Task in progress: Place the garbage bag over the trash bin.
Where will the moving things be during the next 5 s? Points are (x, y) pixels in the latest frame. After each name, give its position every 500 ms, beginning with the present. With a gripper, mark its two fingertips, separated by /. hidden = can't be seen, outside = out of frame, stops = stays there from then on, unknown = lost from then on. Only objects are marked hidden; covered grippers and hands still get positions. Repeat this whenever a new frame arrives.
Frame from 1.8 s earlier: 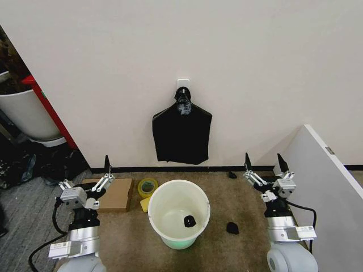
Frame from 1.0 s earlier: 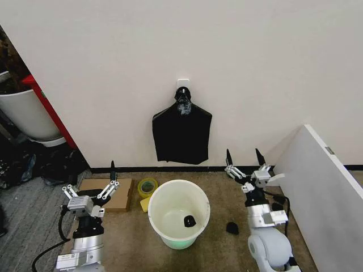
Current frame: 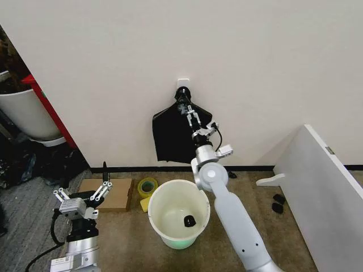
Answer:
black garbage bag: (183, 130) (181, 130) (182, 131) (182, 132) (183, 135) (184, 146) (182, 150) (181, 148) (179, 147) stops
robot's left gripper: (69, 169)/(103, 164) (70, 172)/(103, 167) (71, 172)/(104, 167) (67, 173)/(100, 167) (70, 172)/(102, 167) (70, 172)/(103, 166) (70, 173)/(102, 167) (71, 174)/(104, 168) (72, 174)/(104, 169) (74, 177)/(104, 172) (74, 178)/(105, 173)
robot's right gripper: (193, 114)/(189, 102) (182, 107)/(178, 99) (183, 105)/(182, 104) (179, 126)/(179, 126) (183, 169)/(183, 169) (185, 200)/(185, 200) (188, 202)/(188, 202) (196, 203)/(193, 219) (212, 163)/(195, 177) (182, 152)/(162, 168) (191, 148)/(178, 159)

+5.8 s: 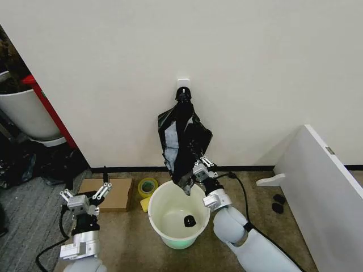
black garbage bag: (183, 146) (178, 143) (178, 144) (178, 144) (175, 147) (176, 154) (179, 164) (182, 166) (183, 154) (183, 147) (184, 153)
robot's left gripper: (74, 171)/(105, 167) (121, 135)/(143, 143) (147, 145)/(166, 153) (152, 149)/(163, 153) (150, 154)/(151, 154) (144, 163)/(144, 163) (152, 162)/(152, 162) (155, 173)/(155, 173) (150, 168)/(150, 168) (153, 155)/(153, 155) (151, 158)/(151, 158)
robot's right gripper: (195, 148)/(195, 148) (184, 142)/(184, 143) (185, 143)/(185, 143) (184, 143)/(184, 143) (190, 148)/(190, 148) (205, 170)/(205, 170) (211, 168)/(211, 168) (217, 177)/(217, 177) (220, 158)/(220, 158) (219, 140)/(218, 140) (221, 148)/(221, 148)

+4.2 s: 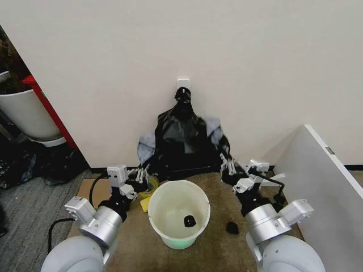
black garbage bag: (183, 147) (183, 147) (184, 157) (180, 169) (176, 180) (173, 192) (174, 198) (178, 200) (180, 202) (173, 211) (175, 222)
robot's left gripper: (150, 158)/(150, 158) (150, 156)/(150, 156) (151, 165)/(151, 165) (153, 181)/(153, 181) (150, 186)/(150, 186) (144, 189)/(144, 189) (144, 196)/(144, 196) (153, 201)/(153, 201) (151, 211)/(151, 211) (141, 222)/(141, 222) (143, 235)/(143, 235)
robot's right gripper: (220, 146)/(220, 146) (221, 145)/(221, 145) (221, 156)/(220, 156) (212, 169)/(212, 169) (202, 175)/(202, 175) (198, 186)/(198, 186) (198, 186)/(198, 186) (194, 186)/(194, 186) (210, 200)/(209, 200) (205, 224)/(205, 224) (208, 232)/(208, 232)

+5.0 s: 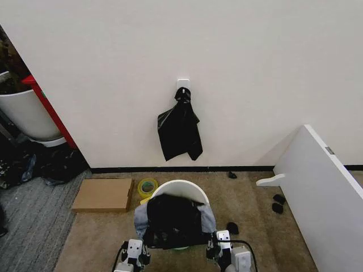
black garbage bag: (175, 222) (174, 223) (174, 224) (173, 225) (172, 225) (173, 221) (173, 221) (171, 226) (173, 226) (174, 226) (177, 230)
robot's left gripper: (143, 235)/(143, 235) (137, 233)/(137, 233) (136, 236)/(136, 236) (131, 233)/(137, 233) (117, 234)/(138, 235) (112, 229)/(140, 230) (113, 231)/(139, 235) (112, 239)/(137, 241) (123, 234)/(146, 239) (138, 224)/(159, 240) (145, 231)/(164, 252)
robot's right gripper: (208, 232)/(208, 232) (212, 224)/(211, 224) (210, 223)/(210, 223) (215, 224)/(207, 226) (224, 236)/(202, 242) (225, 221)/(201, 226) (229, 228)/(206, 231) (227, 230)/(206, 233) (228, 224)/(207, 233) (217, 224)/(199, 243) (214, 224)/(194, 243)

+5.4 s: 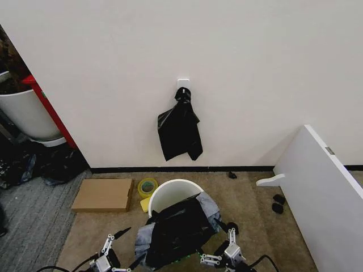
black garbage bag: (178, 231) (178, 232) (178, 232) (178, 231) (181, 227) (167, 219) (174, 206) (183, 201) (185, 202) stops
white plastic trash bin: (179, 212) (179, 212) (179, 212) (179, 212) (181, 211) (174, 206) (190, 204) (200, 207) (202, 208) stops
robot's left gripper: (130, 230)/(143, 255) (117, 206)/(134, 227) (91, 193)/(118, 194) (79, 199)/(108, 194) (74, 202)/(103, 197) (72, 202)/(100, 196) (72, 202)/(100, 196) (67, 203)/(96, 195) (67, 203)/(97, 195) (73, 203)/(102, 197) (77, 202)/(106, 197)
robot's right gripper: (212, 220)/(193, 238) (208, 206)/(189, 227) (196, 163)/(189, 182) (178, 168)/(176, 185) (179, 181)/(179, 188) (183, 178)/(182, 179) (214, 193)/(214, 193) (226, 208)/(226, 208) (236, 203)/(228, 198) (211, 186)/(191, 190) (210, 191)/(197, 197)

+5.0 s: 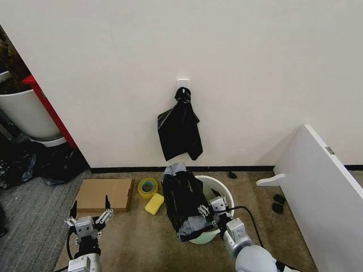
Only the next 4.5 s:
black garbage bag: (186, 203) (186, 202) (186, 202) (186, 202) (186, 202) (182, 200) (182, 192) (183, 181) (177, 174) (172, 171)
white plastic trash bin: (203, 209) (203, 209) (203, 209) (203, 209) (201, 209) (193, 211) (187, 213) (183, 208) (174, 184) (170, 172)
small black lump: hidden hidden hidden hidden hidden (188, 237) (182, 233) (173, 223) hidden hidden
robot's left gripper: (77, 202)/(106, 197) (137, 188)/(158, 189) (162, 206)/(183, 208) (168, 196)/(185, 197) (176, 203)/(183, 204) (167, 205)/(168, 205) (159, 198)/(160, 198) (157, 185)/(158, 185) (145, 160)/(146, 160) (146, 153)/(146, 153)
robot's right gripper: (210, 191)/(197, 197) (206, 194)/(206, 194) (204, 194)/(203, 194) (202, 195)/(202, 195) (202, 196)/(202, 196) (201, 196)/(201, 196) (203, 174)/(203, 174) (219, 177)/(219, 177) (204, 195)/(204, 195) (183, 205)/(183, 205)

